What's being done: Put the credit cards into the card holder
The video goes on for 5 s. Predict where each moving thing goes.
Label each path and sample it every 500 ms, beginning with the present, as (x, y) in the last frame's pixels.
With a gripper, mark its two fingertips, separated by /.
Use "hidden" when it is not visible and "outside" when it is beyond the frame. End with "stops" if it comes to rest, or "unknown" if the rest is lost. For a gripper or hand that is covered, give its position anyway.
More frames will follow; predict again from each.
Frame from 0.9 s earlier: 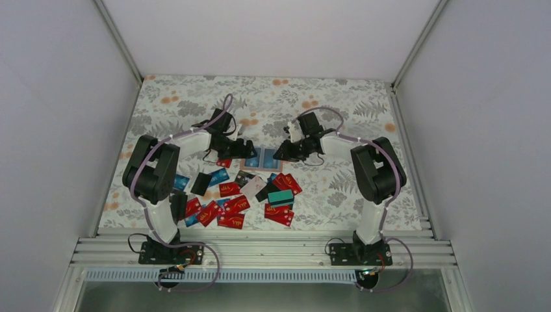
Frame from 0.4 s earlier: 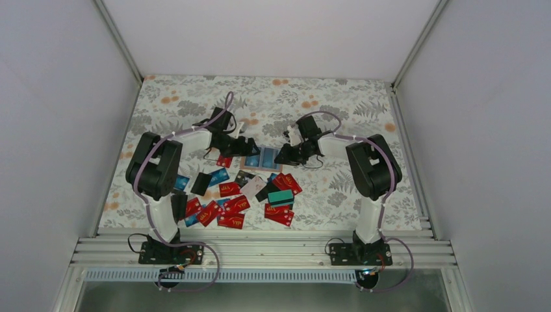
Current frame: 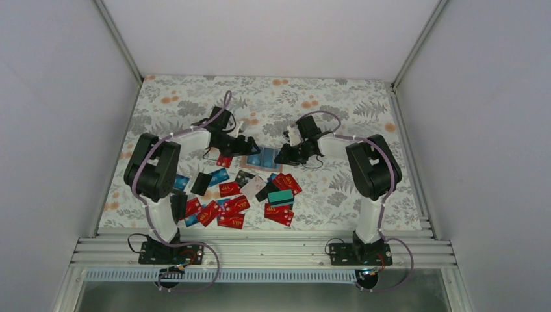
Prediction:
tan leather card holder: (262, 159) (266, 158) (272, 158) stops
robot's left gripper: (243, 153)/(260, 152) (249, 149)/(264, 146) (261, 147)/(276, 145) (272, 149)/(286, 148) (278, 154)/(285, 152) (274, 155)/(275, 155) stops
robot's right gripper: (275, 162)/(279, 162) (275, 161)/(278, 162) (278, 160)/(281, 160) (291, 152)/(295, 152) (297, 152)/(302, 153) (292, 153)/(296, 154) (295, 158)/(299, 159) (295, 156)/(296, 156) (288, 152)/(289, 152) (280, 156)/(281, 156) (279, 156)/(280, 156)

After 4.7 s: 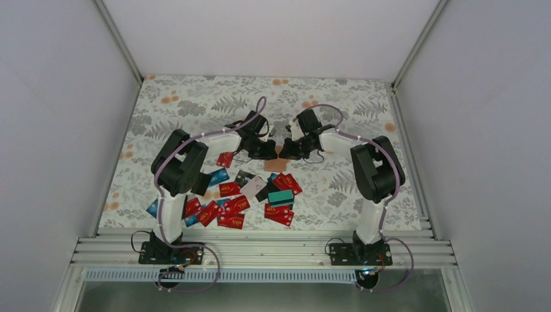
robot's left gripper: (276, 157)/(277, 157) (276, 158)/(277, 158) (276, 158)/(277, 158) (275, 157)/(275, 157) (274, 157)/(274, 157) (263, 144)/(273, 144) (205, 102)/(234, 104) (169, 116)/(201, 119) (161, 138)/(190, 138) stops
robot's right gripper: (280, 156)/(281, 156) (278, 156)/(279, 156) (278, 156)/(279, 156) (277, 155)/(278, 155) (275, 153)/(277, 154) (268, 131)/(288, 132) (300, 92)/(330, 92) (327, 105)/(358, 105) (334, 136)/(362, 134) (337, 140)/(363, 138) (332, 133)/(358, 128)

